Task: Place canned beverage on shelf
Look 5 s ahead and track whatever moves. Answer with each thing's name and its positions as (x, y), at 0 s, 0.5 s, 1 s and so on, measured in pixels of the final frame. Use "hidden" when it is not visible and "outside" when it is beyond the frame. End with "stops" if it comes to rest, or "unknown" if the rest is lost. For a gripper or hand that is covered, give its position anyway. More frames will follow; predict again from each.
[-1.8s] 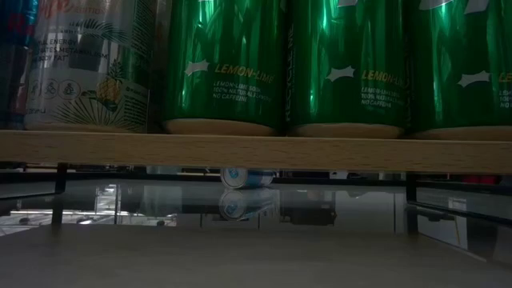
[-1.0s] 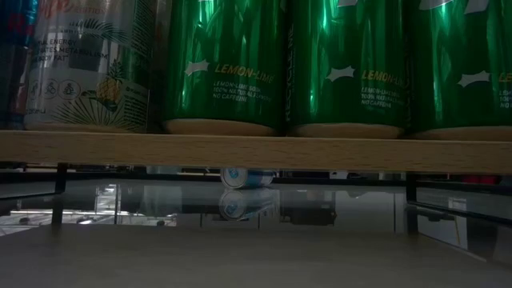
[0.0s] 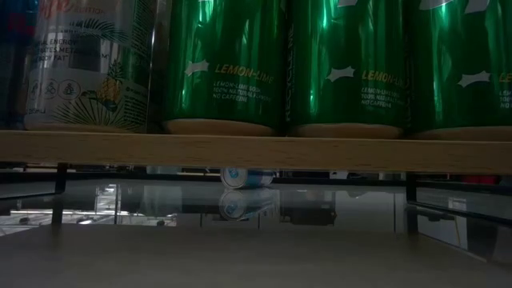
blue and white beverage can: (246, 175) (246, 175) (246, 175) (246, 175) (247, 175) (250, 175) (254, 175) (266, 176) (278, 177) (285, 177) (285, 176)

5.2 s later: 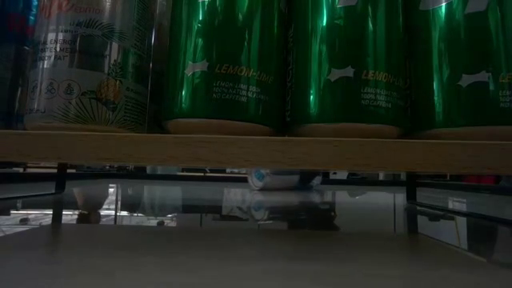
blue and white beverage can: (284, 176) (280, 165) hidden hidden hidden hidden hidden hidden hidden hidden hidden

